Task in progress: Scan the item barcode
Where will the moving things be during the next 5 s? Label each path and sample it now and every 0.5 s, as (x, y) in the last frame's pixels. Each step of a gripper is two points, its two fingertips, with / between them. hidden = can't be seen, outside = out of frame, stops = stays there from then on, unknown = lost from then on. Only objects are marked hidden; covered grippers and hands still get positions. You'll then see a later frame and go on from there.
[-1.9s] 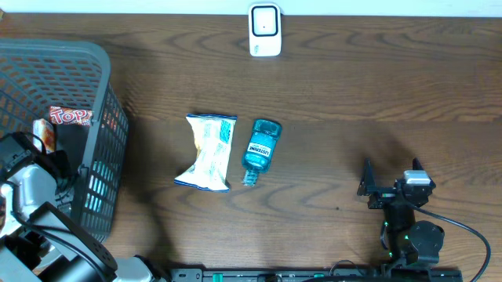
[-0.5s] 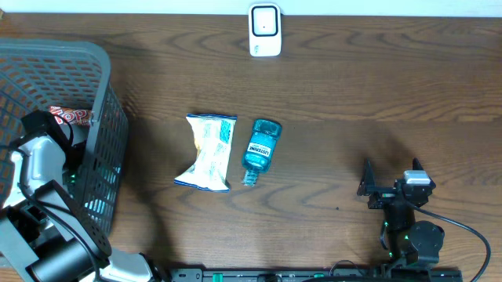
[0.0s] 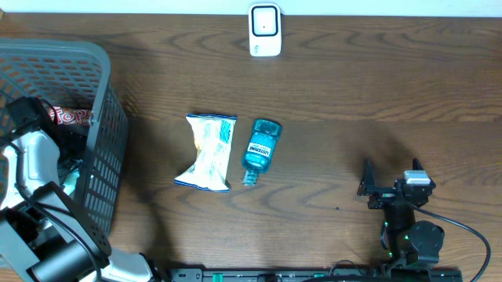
pale teal wipes packet: (75, 183) hidden hidden hidden (69, 193) (69, 193) (69, 193) hidden (60, 169) (61, 101) (207, 120)
robot's left gripper: (58, 184)/(77, 151) (76, 200)/(69, 165) (71, 193)/(57, 160) (78, 202)/(68, 170) (72, 201)/(71, 180) (26, 184)/(23, 137) (62, 208)/(64, 172) (69, 205)/(71, 177) (51, 178)/(52, 166) (42, 80)/(43, 66) (253, 96)/(265, 93)

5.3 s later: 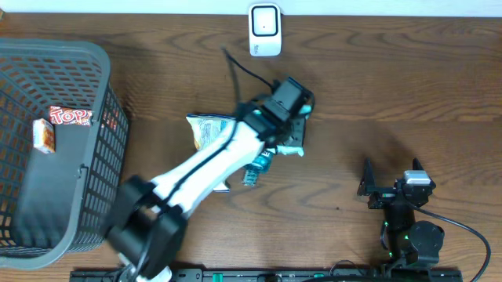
pale teal wipes packet: (295, 132) (291, 146) (289, 152) stops
robot's left gripper: (284, 132)/(296, 133) (260, 144)/(297, 150) (181, 102)/(230, 95) (84, 116)/(135, 91) outside/(23, 100) (1, 142)/(34, 108) (10, 139)/(50, 119) (22, 151)/(59, 132) (32, 151)/(67, 133) (46, 140)/(49, 138) (7, 106)/(9, 104)

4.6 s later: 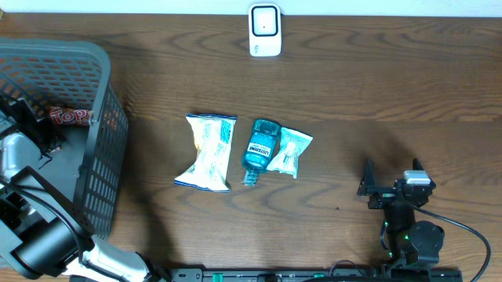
grey plastic basket: (60, 147) (60, 147) (60, 147) (60, 147) (60, 147) (60, 147) (60, 147) (60, 147) (60, 147) (60, 143) (62, 133)
small orange and white tissue pack: hidden hidden (217, 64) (329, 125) (314, 154) stops
robot's left gripper: (47, 139)/(49, 138) outside/(2, 88) (224, 71)/(226, 73) (323, 129)/(325, 130) (309, 139)/(338, 148) (223, 64)/(263, 67) (116, 87)/(158, 71) (56, 87)/(103, 63) (26, 136)/(50, 96) (48, 124)/(79, 103) (58, 108)/(84, 100)

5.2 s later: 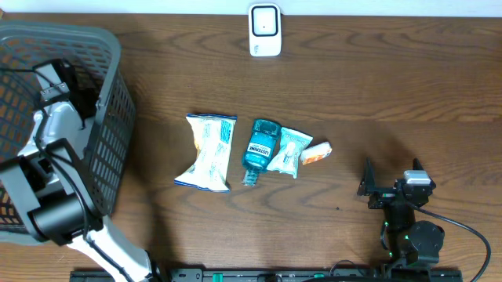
red TOP candy bar: hidden hidden (74, 129) (78, 132) hidden (81, 132) (81, 131) (67, 129) (45, 126) (69, 55) (289, 73)
robot's left gripper: (66, 110)/(91, 103) (84, 118)/(85, 118) (76, 144)/(80, 141) (65, 156)/(86, 129) (72, 163)/(85, 130) (46, 143)/(78, 119) (78, 150)/(89, 117) (80, 157)/(92, 135) (60, 153)/(61, 152) (86, 64)/(88, 63) (294, 83)/(295, 84)

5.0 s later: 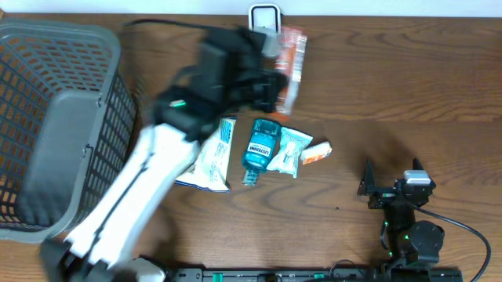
pale teal wipes packet: (289, 152) (289, 152) (289, 152) (288, 152) (288, 152) (273, 154) stops
small orange and white tissue pack: (316, 153) (316, 153) (316, 153) (313, 150) (313, 150) (297, 143) stops
red TOP candy bar: (289, 73) (336, 132) (331, 153) (307, 110) (348, 137) (349, 153) stops
blue Listerine mouthwash bottle: (260, 150) (260, 150) (260, 150) (260, 150) (260, 150) (244, 151) stops
robot's left gripper: (294, 83)/(295, 84) (340, 148)/(341, 148) (331, 156)/(332, 157) (308, 115)/(309, 115) (345, 140)/(351, 140) (273, 103)/(310, 106) (232, 52)/(281, 55) (113, 31)/(178, 27) (69, 53)/(149, 67) (21, 114)/(108, 129) outside/(42, 220)
robot's right gripper: (368, 159)/(412, 160) (368, 159)/(412, 160) (368, 159)/(412, 160) (368, 159)/(412, 160) (368, 159)/(412, 160) (368, 159)/(412, 160) (368, 159)/(412, 160) (368, 159)/(412, 160) (368, 159)/(412, 160) (364, 159)/(403, 160) (356, 160)/(383, 161)

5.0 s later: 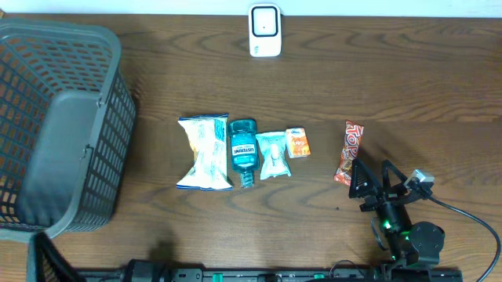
robot's left gripper: outside/(42, 220) outside outside (36, 204)/(97, 197) (81, 209)/(130, 195) (88, 199)/(133, 183) (98, 202)/(141, 186) stops
robot's right gripper: (356, 160)/(383, 161) (359, 159)/(388, 161) (359, 159)/(388, 161) (352, 162)/(380, 160) (342, 159)/(374, 156) (309, 143)/(340, 141) (294, 140)/(328, 133) (287, 131)/(312, 126) (282, 145)/(305, 138) (289, 144)/(309, 132) (291, 155)/(308, 135)

